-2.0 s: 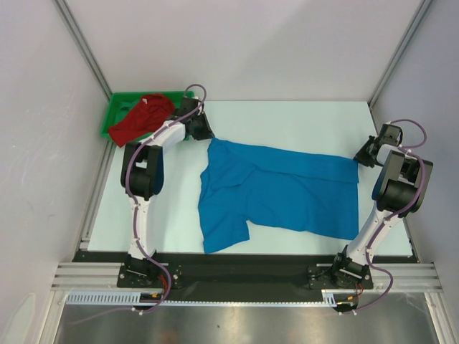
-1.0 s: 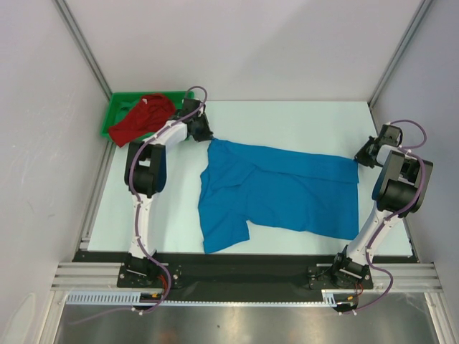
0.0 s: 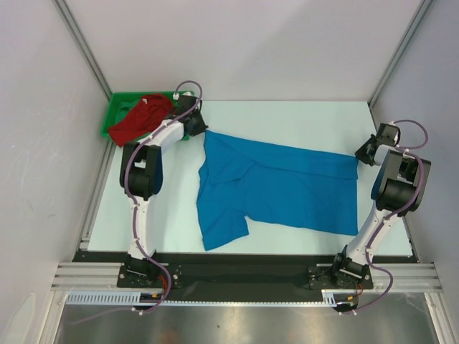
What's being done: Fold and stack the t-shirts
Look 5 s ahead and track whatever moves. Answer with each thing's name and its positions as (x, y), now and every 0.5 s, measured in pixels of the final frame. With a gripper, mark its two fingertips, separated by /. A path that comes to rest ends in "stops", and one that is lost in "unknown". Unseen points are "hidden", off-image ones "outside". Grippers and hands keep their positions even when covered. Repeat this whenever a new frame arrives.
blue t-shirt: (273, 187) (273, 175) stops
robot's left gripper: (204, 130)/(204, 130) (204, 122)/(204, 122) (194, 117)/(203, 113) (200, 139)/(214, 136) (196, 189)/(208, 186) (205, 183)/(216, 180) stops
robot's right gripper: (359, 157)/(359, 157) (356, 144)/(356, 144) (367, 129)/(376, 136) (335, 138)/(350, 147) (351, 164)/(354, 168) (354, 159)/(355, 163) (356, 157)/(357, 160) (356, 158)/(357, 162) (356, 161)/(356, 161) (356, 159)/(356, 159) (356, 162)/(359, 167)

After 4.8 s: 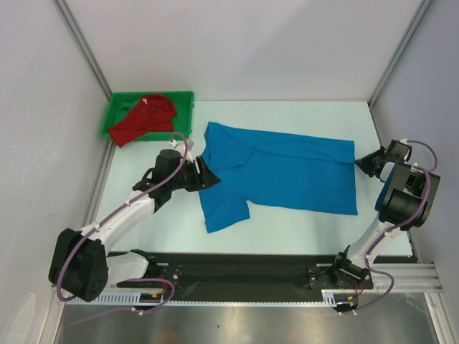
blue t-shirt: (273, 173) (273, 173) (273, 173) (273, 173) (274, 172) (274, 172) (275, 172) (275, 172) (275, 171) (277, 168) (278, 159)
robot's left gripper: (208, 182)/(219, 180) (199, 197)/(208, 194) (200, 224)/(209, 220) (208, 222)/(208, 222) (218, 209)/(218, 209) (222, 209)/(222, 209) (222, 210)/(222, 210) (222, 207)/(222, 207) (218, 199)/(218, 199) (220, 175)/(220, 175) (215, 139)/(215, 139)
robot's right gripper: (357, 162)/(357, 162) (344, 152)/(355, 162) (313, 170)/(328, 177) (324, 180)/(336, 189) (350, 202)/(356, 211) (356, 211)/(360, 217) (356, 209)/(359, 215) (358, 211)/(358, 211) (358, 210)/(358, 210) (360, 202)/(360, 202) (361, 172)/(361, 172)

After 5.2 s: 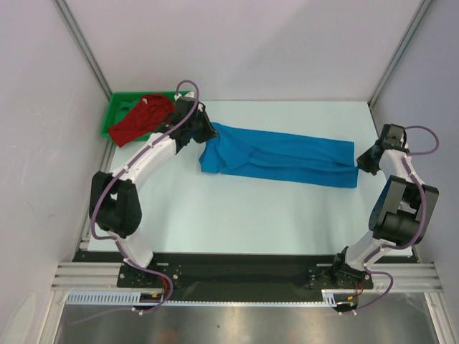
robot's left gripper: (217, 134)/(217, 134) (217, 131)/(217, 131) (218, 127)/(218, 127) (211, 117)/(222, 113) (189, 159)/(189, 159) (194, 169)/(196, 166) (199, 165)/(202, 161) (202, 163)/(202, 163) (199, 162)/(199, 162) (197, 162)/(197, 162) (191, 161)/(191, 161)
robot's right gripper: (361, 167)/(361, 167) (358, 162)/(358, 162) (357, 163)/(357, 163) (359, 158)/(366, 166) (343, 168)/(353, 178) (341, 176)/(349, 186) (345, 175)/(353, 185) (346, 180)/(354, 191) (350, 179)/(356, 191) (352, 183)/(353, 185) (355, 185)/(355, 185)

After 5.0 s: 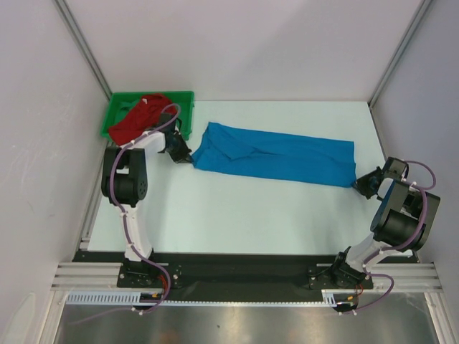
robot's left gripper: (191, 161)/(191, 161) (181, 166)/(191, 160) (207, 163)/(212, 161) (211, 159)/(216, 157) (205, 158)/(210, 156) (203, 144)/(209, 141) (195, 164)/(204, 159) (230, 158)/(238, 155) (239, 151)/(247, 148) (231, 149)/(239, 146) (221, 150)/(230, 146)
robot's right gripper: (355, 185)/(355, 185) (355, 185)/(355, 185) (355, 177)/(363, 187) (278, 143)/(289, 146) (237, 160)/(238, 161) (229, 158)/(231, 159) (244, 161)/(249, 163) (260, 159)/(260, 159) (254, 166)/(254, 166) (253, 158)/(253, 158) (256, 153)/(256, 153)

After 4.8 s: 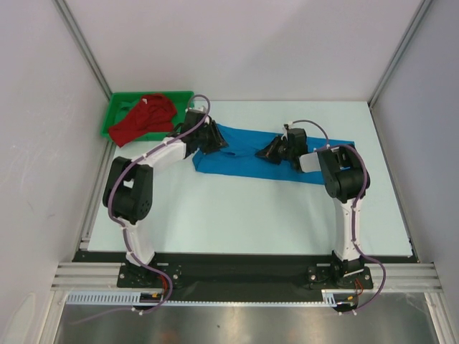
robot's left gripper: (220, 149)/(228, 146) (225, 156)/(236, 150) (234, 155)/(236, 154) (245, 136)/(248, 134) (237, 139)/(248, 135) (214, 143)/(223, 138) (212, 153)/(221, 149) (192, 163)/(206, 156) (188, 187)/(201, 176) (198, 170)/(207, 160) (202, 164)/(209, 156)
robot's right gripper: (256, 155)/(256, 155) (256, 154)/(256, 154) (256, 154)/(256, 154) (259, 154)/(259, 154) (270, 145)/(270, 145) (242, 148)/(242, 148) (258, 143)/(258, 143) (271, 141)/(278, 147) (300, 169)/(312, 180) (333, 179)/(342, 193) (345, 179)/(351, 192)

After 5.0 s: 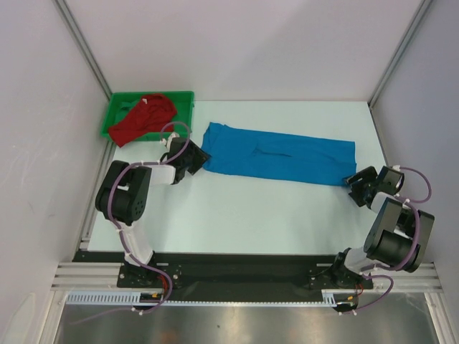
blue t-shirt: (278, 156) (278, 156) (280, 157) (278, 160) (269, 171) (259, 183) (249, 193) (248, 193) (248, 193) (248, 193) (247, 183)
robot's left gripper: (202, 164)/(209, 156) (204, 162)/(207, 159) (206, 157)/(208, 155) (211, 139)/(212, 138) (215, 118)/(218, 115) (195, 123)/(208, 117) (189, 139)/(204, 134) (199, 145)/(212, 141) (208, 140)/(219, 136) (218, 131)/(223, 129) (224, 119)/(225, 119)
robot's right gripper: (344, 180)/(351, 193) (348, 181)/(350, 186) (348, 188)/(348, 188) (327, 201)/(327, 201) (282, 234)/(282, 234) (252, 243)/(252, 243) (218, 256)/(222, 256) (231, 197)/(245, 197) (266, 146)/(279, 150) (263, 137)/(270, 139) (266, 131)/(266, 131)

